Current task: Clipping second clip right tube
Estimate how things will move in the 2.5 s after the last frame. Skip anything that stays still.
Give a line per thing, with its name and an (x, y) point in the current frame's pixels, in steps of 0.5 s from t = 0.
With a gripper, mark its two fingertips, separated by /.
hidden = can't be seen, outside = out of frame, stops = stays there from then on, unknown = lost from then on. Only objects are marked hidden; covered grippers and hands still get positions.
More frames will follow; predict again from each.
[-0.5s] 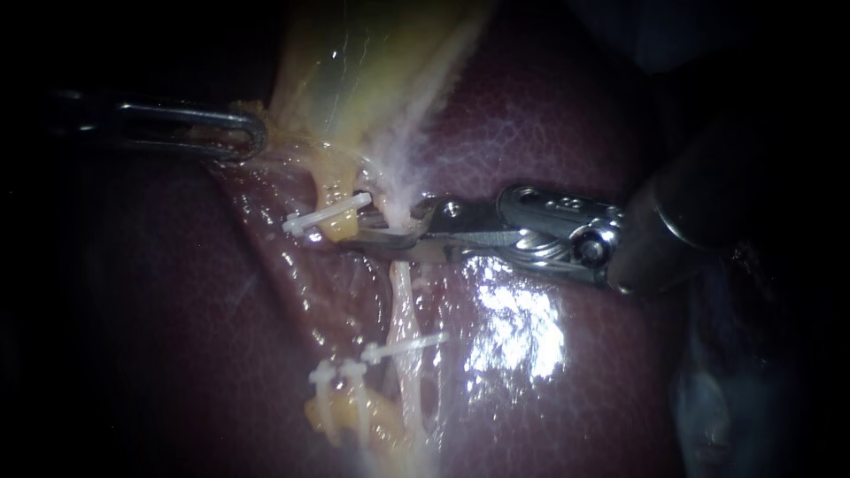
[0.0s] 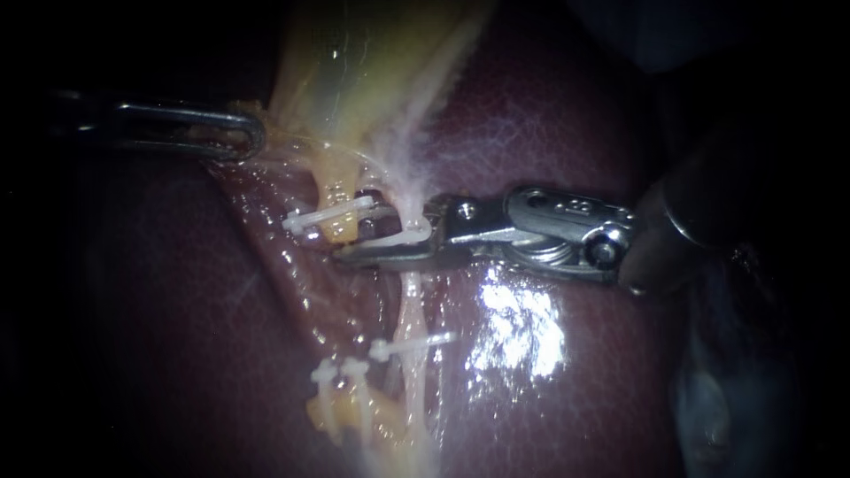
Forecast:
white surgical clip: (393, 232) (394, 277) (394, 322) (394, 358) (390, 353) (387, 348)
right gripper: (333, 256)/(361, 214) (340, 308)/(363, 258) (346, 360)/(365, 302) (350, 398)/(365, 338) (344, 386)/(356, 342) (338, 373)/(347, 345)

